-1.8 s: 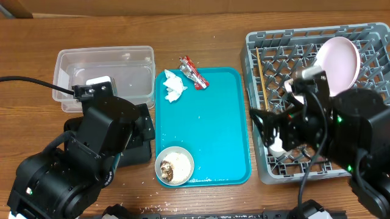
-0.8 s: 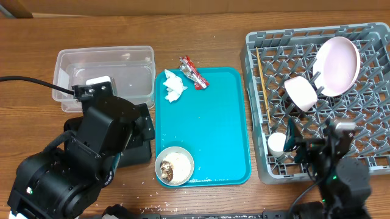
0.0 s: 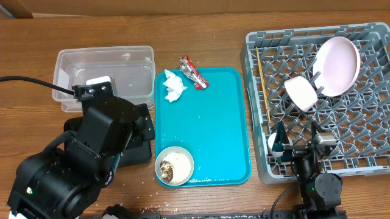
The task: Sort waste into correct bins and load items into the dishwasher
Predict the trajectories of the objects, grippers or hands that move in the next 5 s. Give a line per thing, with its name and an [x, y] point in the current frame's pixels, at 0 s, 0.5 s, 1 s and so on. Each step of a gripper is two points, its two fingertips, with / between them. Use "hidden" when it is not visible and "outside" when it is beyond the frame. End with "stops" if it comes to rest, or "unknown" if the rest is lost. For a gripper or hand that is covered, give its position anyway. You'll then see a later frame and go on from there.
red foil wrapper: [194, 73] [194, 73] [194, 73] hidden hidden hidden hidden [140, 80] [132, 79] [123, 78] [124, 77]
crumpled white napkin: [174, 86] [174, 86] [174, 86] [174, 86] [174, 86] [174, 86] [174, 86] [174, 86] hidden hidden [166, 88]
robot's left gripper: [99, 119]/[143, 109] [99, 119]/[143, 109] [145, 87]/[179, 81] [190, 89]/[211, 82] [192, 84]/[205, 77] [198, 80]/[199, 80] [147, 75]/[148, 74] [129, 74]/[141, 61] [172, 79]/[194, 79] [177, 92]/[178, 92] [153, 66]/[153, 66]

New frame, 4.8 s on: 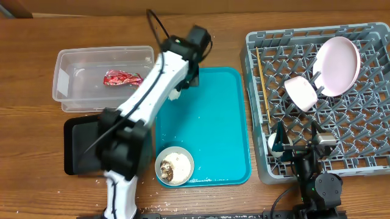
crumpled white napkin: [172, 88] [156, 89] [140, 89] hidden [140, 89] stops
small grey bowl: [174, 166] [174, 166] [174, 166] [174, 166] [174, 166] [175, 162] [176, 153] [172, 149] [148, 142] [119, 134] [111, 124]
rice with brown food scrap: [175, 168] [175, 168] [175, 168] [175, 168] [175, 168] [176, 164] [177, 154] [173, 150] [146, 147] [113, 144] [113, 148]
robot's left gripper: [178, 84]/[178, 84] [121, 73]/[125, 71] [117, 79]/[145, 67] [174, 127]/[196, 126] [186, 172]/[204, 174] [193, 162]/[198, 163] [193, 157]/[194, 157] [188, 159]/[188, 159] [157, 125]/[157, 125] [123, 128]/[123, 128] [108, 122]/[108, 122]

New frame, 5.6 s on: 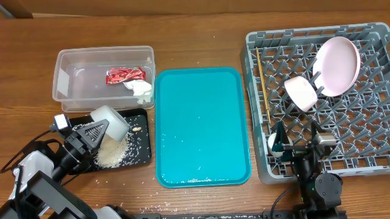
small grey bowl: [110, 123] [140, 125] [211, 92] [272, 66] [281, 72] [280, 72] stops
robot's left gripper: [107, 121]/[107, 121] [141, 122]/[141, 122] [224, 75]/[224, 75] [275, 66]/[275, 66] [287, 71]/[287, 71] [278, 79]/[285, 73] [269, 78]/[278, 69] [239, 70]/[248, 57] [149, 83]/[184, 80] [86, 144]/[130, 143] [93, 115]/[135, 118]

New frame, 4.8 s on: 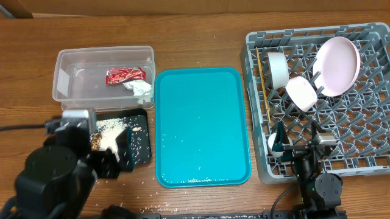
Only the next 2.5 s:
robot's left gripper: [85, 131]/[130, 131] [86, 124]/[126, 124] [102, 130]/[135, 129] [107, 130]/[137, 127] stops

